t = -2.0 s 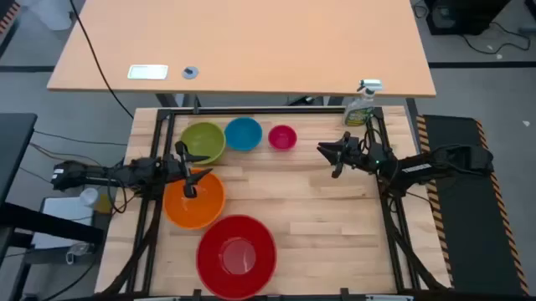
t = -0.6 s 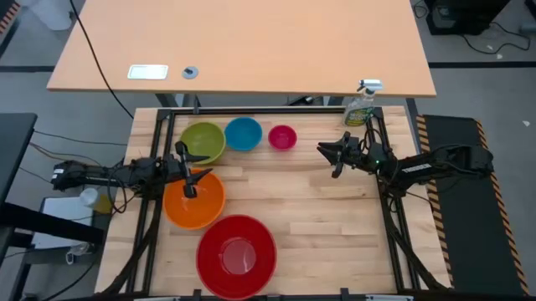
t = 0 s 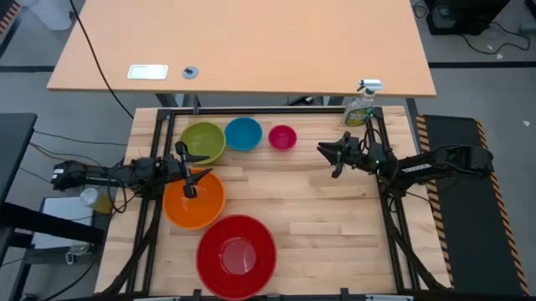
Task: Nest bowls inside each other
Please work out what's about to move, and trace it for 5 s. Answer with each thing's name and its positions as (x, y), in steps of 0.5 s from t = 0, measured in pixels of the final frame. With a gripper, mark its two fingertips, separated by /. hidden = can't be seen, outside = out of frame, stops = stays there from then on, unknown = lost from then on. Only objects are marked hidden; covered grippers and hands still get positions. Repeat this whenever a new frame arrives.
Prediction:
robot's left gripper: (211, 159)/(213, 169) (211, 159)/(213, 169) (211, 159)/(213, 169) (211, 159)/(213, 169) (211, 159)/(213, 169) (211, 159)/(213, 169) (210, 157)/(212, 166) (211, 160)/(212, 169) (201, 159)/(202, 168) stops
robot's right gripper: (318, 147)/(319, 143) (318, 147)/(319, 143) (318, 147)/(319, 143) (318, 147)/(319, 143) (318, 147)/(319, 143) (318, 146)/(319, 143) (318, 139)/(319, 137) (278, 144)/(279, 140) (243, 157)/(244, 153) (221, 171)/(222, 167) (218, 180)/(222, 172)

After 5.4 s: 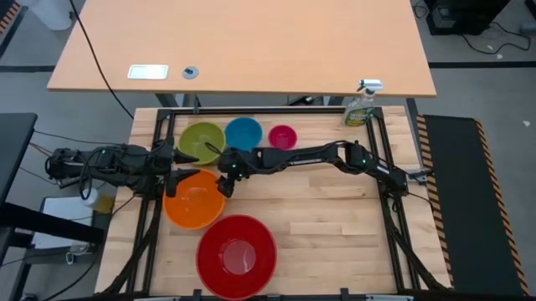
orange bowl: (193, 198) (199, 198) (204, 199) (205, 198) (202, 194) (230, 238) (244, 260) (242, 254) (246, 251) stops
large red bowl: (236, 257) (240, 259) (243, 261) (245, 263) (245, 263) (245, 263) (245, 262) (245, 257) stops
robot's left gripper: (199, 161)/(200, 170) (203, 163)/(205, 173) (203, 163)/(204, 173) (201, 166)/(201, 176) (185, 154)/(184, 165) (184, 153)/(183, 164) (199, 160)/(198, 170) (210, 165)/(211, 175) (217, 179)/(217, 188) (212, 172)/(214, 181) (207, 162)/(211, 171)
robot's right gripper: (216, 183)/(221, 173) (221, 182)/(223, 176) (222, 177)/(222, 177) (215, 175)/(215, 175) (209, 165)/(209, 165) (229, 212)/(228, 211) (236, 226)/(236, 225) (237, 224)/(237, 220) (241, 213)/(241, 205) (228, 189)/(229, 181) (220, 171)/(222, 163)

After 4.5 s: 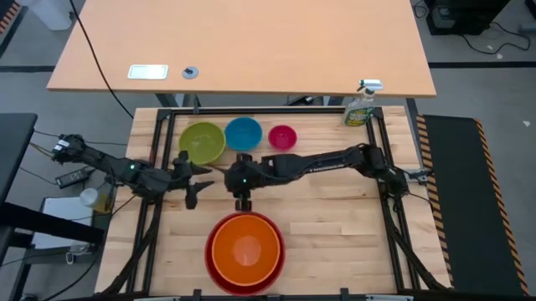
green bowl: (202, 143) (202, 143) (202, 143) (202, 143) (202, 143) (202, 143) (191, 142) (188, 139) (216, 173) (236, 224) (242, 240)
robot's left gripper: (212, 172)/(214, 181) (207, 162)/(211, 171) (206, 166)/(209, 175) (204, 162)/(209, 170) (205, 161)/(210, 169) (200, 157)/(205, 165) (201, 164)/(201, 164) (203, 159)/(203, 159) (215, 185)/(215, 185) (224, 256)/(224, 256) (232, 257)/(230, 261)
robot's right gripper: (228, 189)/(229, 181) (220, 171)/(222, 163) (209, 163)/(211, 155) (221, 164)/(222, 155) (228, 176)/(229, 167) (228, 183)/(228, 174) (228, 185)/(229, 176) (240, 172)/(242, 164) (267, 166)/(270, 159) (272, 169)/(276, 162) (270, 171)/(274, 164)

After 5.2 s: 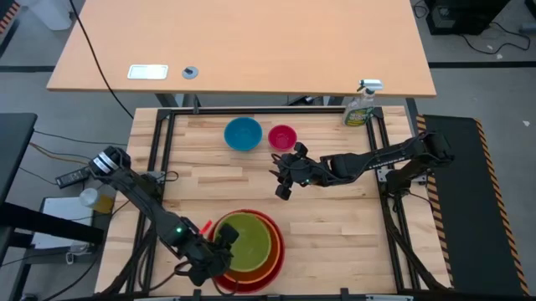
blue bowl: (243, 134) (243, 134) (243, 134) (243, 134) (243, 134) (243, 134) (243, 134) (244, 133) (246, 139) (247, 156) (248, 177)
robot's left gripper: (233, 256)/(228, 263) (227, 258)/(219, 272) (223, 251)/(219, 261) (221, 231)/(219, 239) (213, 208)/(212, 216) (210, 202)/(209, 210) (213, 195)/(213, 202) (213, 199)/(213, 207) (213, 199)/(213, 207) (215, 193)/(215, 201) (216, 194)/(216, 202)
robot's right gripper: (270, 171)/(273, 164) (269, 174)/(272, 167) (268, 178)/(270, 171) (251, 179)/(253, 172) (238, 161)/(240, 154) (243, 160)/(246, 147) (247, 152)/(248, 140) (251, 151)/(252, 141) (251, 151)/(251, 147) (245, 158)/(245, 157) (250, 203)/(250, 203)

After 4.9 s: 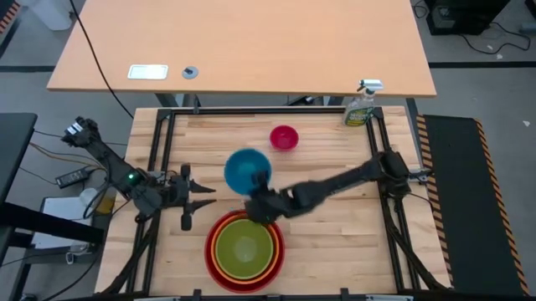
blue bowl: (248, 171) (247, 211) (246, 244) (247, 248) stops
small pink bowl: (284, 138) (284, 138) (284, 138) (284, 138) (284, 138) (284, 138) (284, 138) (284, 138) (286, 136) (288, 140) (279, 170)
robot's left gripper: (215, 192)/(216, 199) (223, 200)/(223, 212) (227, 207)/(226, 221) (229, 209)/(228, 223) (225, 222)/(222, 237) (228, 241)/(224, 256) (223, 249)/(219, 265) (224, 245)/(221, 260) stops
robot's right gripper: (248, 193)/(248, 192) (256, 251)/(256, 250) (253, 264)/(252, 261) (255, 264)/(250, 250) (268, 237)/(267, 223) (279, 185)/(280, 174) (288, 161)/(291, 150) (287, 150)/(288, 141) (287, 151)/(287, 145) (289, 152)/(289, 151) (280, 177)/(280, 177)

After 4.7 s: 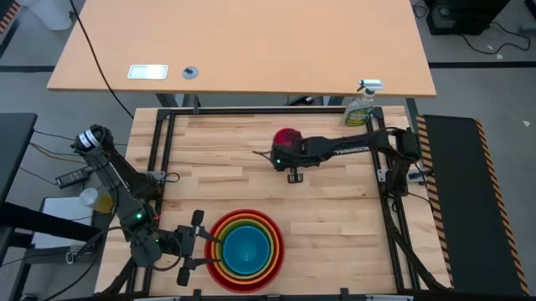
small pink bowl: (287, 143) (274, 188) (261, 231) (250, 251) stops
robot's left gripper: (225, 244)/(222, 260) (225, 235)/(224, 250) (225, 237)/(223, 252) (218, 239)/(216, 255) (219, 237)/(217, 252) (220, 236)/(218, 251) (219, 223)/(217, 235) (210, 206)/(208, 216) (197, 201)/(194, 211) (190, 192)/(187, 202) (199, 193)/(195, 202)
robot's right gripper: (287, 158)/(287, 158) (276, 199)/(276, 199) (260, 247)/(260, 247) (255, 269)/(255, 268) (253, 265)/(250, 257) (266, 244)/(263, 232) (284, 210)/(284, 200) (312, 174)/(312, 165) (335, 155)/(336, 146) (352, 146)/(354, 139) (342, 146)/(343, 140)

